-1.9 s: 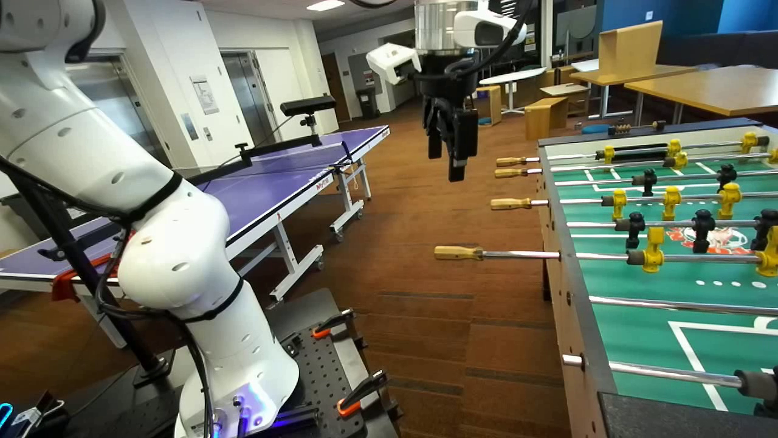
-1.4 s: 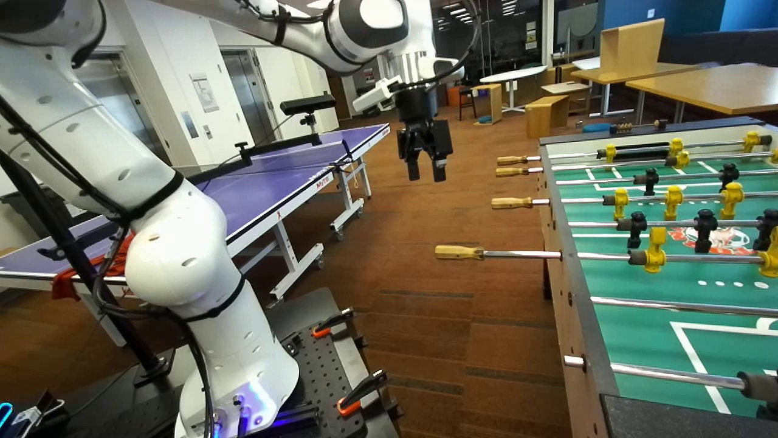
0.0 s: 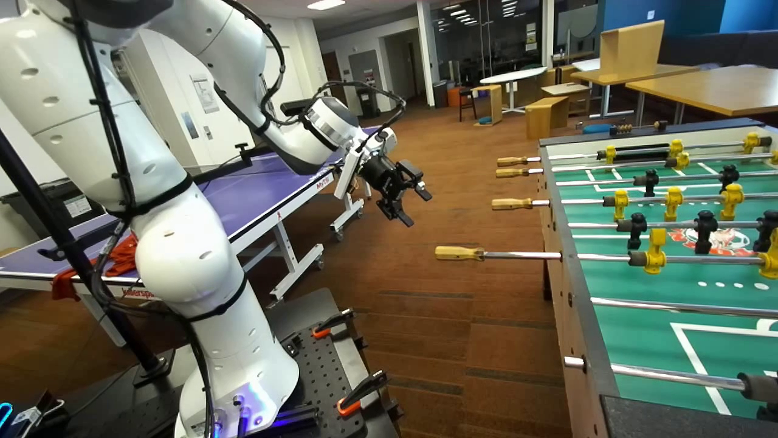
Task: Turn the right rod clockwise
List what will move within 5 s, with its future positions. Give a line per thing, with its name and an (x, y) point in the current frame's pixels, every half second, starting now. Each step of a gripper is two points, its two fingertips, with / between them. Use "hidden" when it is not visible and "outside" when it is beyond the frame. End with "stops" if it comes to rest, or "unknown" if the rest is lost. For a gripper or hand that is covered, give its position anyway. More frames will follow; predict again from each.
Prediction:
gripper: (428, 200)/(411, 224) (416, 207)/(408, 236) (414, 230)/(404, 260) (418, 228)/(407, 258) (424, 225)/(411, 250) (431, 236)/(418, 255) (430, 238)/(417, 257) (433, 241)/(423, 259) (439, 243)/(431, 261) (443, 244)/(436, 262) (446, 245)/(438, 263)

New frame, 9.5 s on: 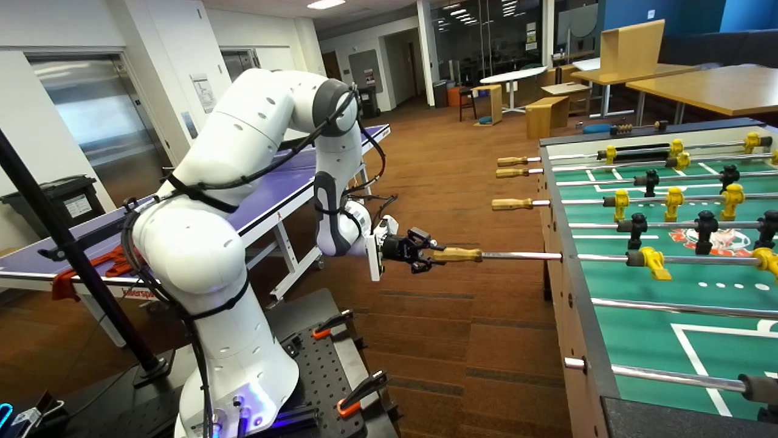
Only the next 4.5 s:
gripper: (444, 250)/(444, 263) (446, 252)/(448, 262) (447, 252)/(449, 260) (447, 252)/(449, 259) (447, 256)/(450, 258) (449, 263)/(451, 260) (443, 262)/(443, 252) (418, 254)/(417, 242) (404, 234)/(403, 226) (406, 203)/(401, 200)

